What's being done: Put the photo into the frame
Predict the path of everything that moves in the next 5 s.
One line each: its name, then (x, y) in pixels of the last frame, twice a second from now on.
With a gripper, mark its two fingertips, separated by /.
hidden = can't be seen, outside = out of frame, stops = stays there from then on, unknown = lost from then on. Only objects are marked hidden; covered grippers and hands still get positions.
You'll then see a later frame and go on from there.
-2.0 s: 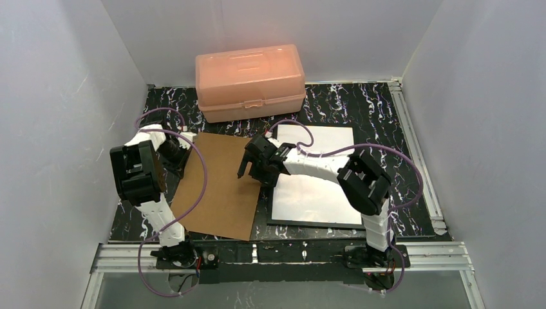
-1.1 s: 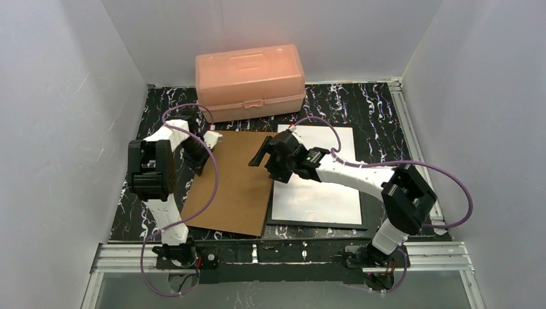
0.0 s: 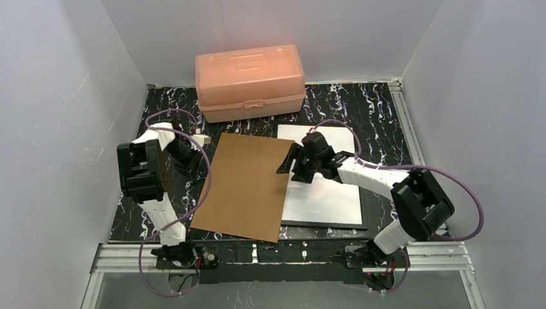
brown backing board: (247, 184) (247, 184) (246, 182) (246, 180) (246, 177) (257, 165) (289, 151) (312, 152) (316, 157) (313, 160) (312, 163)
left gripper: (193, 178)/(197, 174) (196, 178)/(200, 173) (199, 178)/(203, 174) (201, 179)/(205, 175) (203, 180)/(208, 176) (204, 169)/(209, 166) (210, 160)/(215, 157) (225, 164)/(230, 161) (234, 167)/(239, 165) stops
right gripper: (276, 172)/(293, 180) (279, 180)/(294, 187) (274, 175)/(291, 183) (270, 170)/(287, 180) (267, 167)/(284, 177) (279, 154)/(293, 159) (311, 138)/(325, 143) (334, 141)/(348, 145) (338, 146)/(352, 149) (336, 150)/(350, 153) (335, 152)/(349, 155)

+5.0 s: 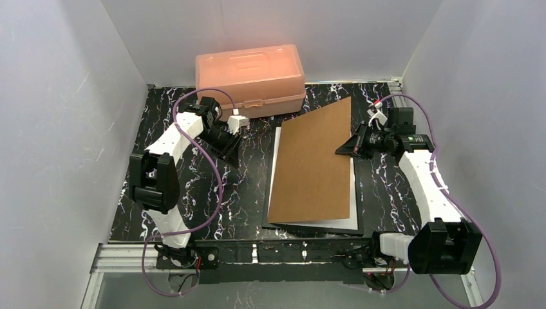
brown backing board: (311, 163) (309, 166) (308, 166) (307, 166) (306, 168) (305, 169) (304, 171) (304, 175) (304, 179) stops
left gripper: (234, 167)/(239, 165) (234, 167)/(239, 165) (233, 167)/(238, 165) (242, 172)/(247, 170) (246, 175)/(252, 173) (251, 178)/(256, 176) stops
right gripper: (334, 152)/(349, 155) (333, 154)/(347, 157) (331, 153)/(346, 156) (330, 153)/(346, 156) (330, 155)/(345, 158) (329, 157)/(345, 160) (329, 160)/(345, 164) (330, 167)/(346, 171) (330, 174)/(348, 176) (328, 167)/(348, 168) (331, 183)/(349, 186)

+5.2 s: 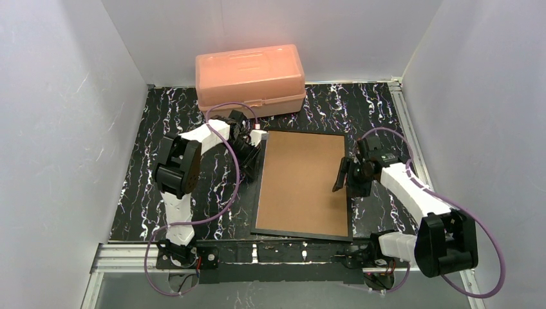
right gripper: (333, 191)/(349, 195) (335, 204)/(347, 209) (342, 204)/(349, 207) (345, 208)/(350, 212) (341, 209)/(347, 213) (342, 197)/(348, 201) (345, 203)/(351, 207) (347, 208)/(352, 212) (345, 208)/(350, 211) (345, 207)/(350, 211) (340, 195)/(347, 198)

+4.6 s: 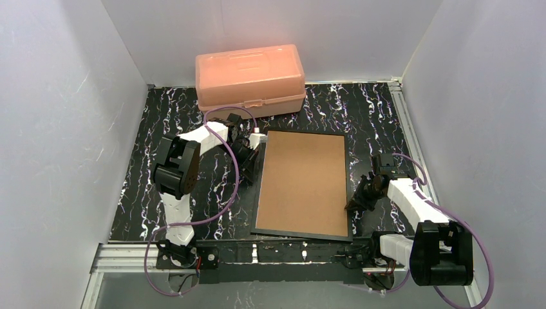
right gripper: (345, 207)/(350, 211) (338, 190)/(346, 193) (341, 200)/(347, 203) (339, 206)/(345, 210) (339, 207)/(345, 211) (338, 207)/(344, 211) (337, 207)/(343, 211) (336, 207)/(343, 212) (337, 199)/(344, 203) (339, 188)/(345, 192) (341, 177)/(346, 180)

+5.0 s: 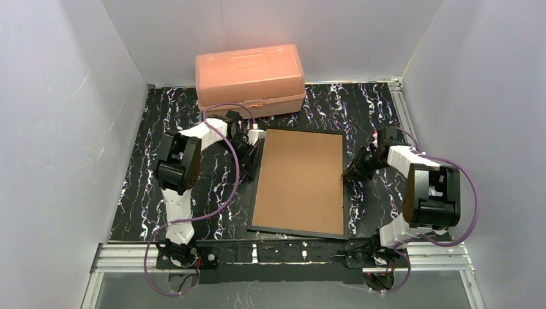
left gripper: (250, 180)/(255, 178) (250, 180)/(255, 178) (250, 180)/(255, 178) (250, 180)/(255, 178) (250, 180)/(255, 178) (250, 180)/(255, 178) (249, 169)/(255, 167) stops
right gripper: (341, 176)/(346, 179) (340, 175)/(346, 179) (336, 177)/(344, 181) (342, 175)/(348, 179) (342, 178)/(348, 182) (338, 179)/(345, 183) (342, 165)/(348, 169) (344, 152)/(350, 156) (343, 149)/(348, 154) (339, 149)/(345, 154) (336, 150)/(344, 155)

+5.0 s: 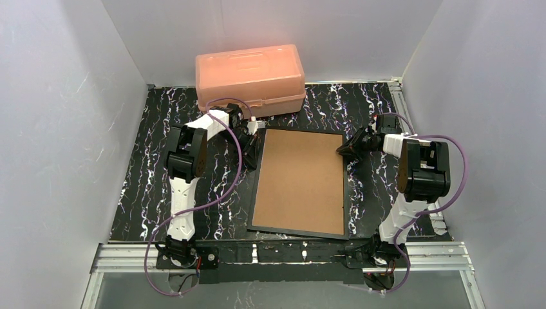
brown backing board: (300, 180) (300, 180) (300, 180) (300, 180) (300, 180) (293, 179) (286, 178) (280, 177) stops
black picture frame: (300, 180) (300, 180) (300, 180) (300, 180) (300, 180) (293, 179) (286, 178) (280, 177) stops
left gripper: (251, 169)/(256, 167) (251, 169)/(256, 167) (250, 171)/(255, 169) (248, 172)/(253, 170) (242, 174)/(247, 171) (239, 179)/(244, 175) (236, 183)/(241, 180) (233, 182)/(238, 179) (229, 149)/(234, 146) (227, 143)/(232, 140) (226, 150)/(231, 146)
right gripper: (336, 150)/(344, 155) (345, 149)/(351, 153) (338, 147)/(344, 153) (332, 149)/(342, 156) (331, 157)/(347, 166) (323, 151)/(340, 161) (314, 146)/(332, 156) (308, 148)/(326, 159) (316, 197)/(333, 209) (316, 211)/(334, 222) (319, 204)/(336, 213)

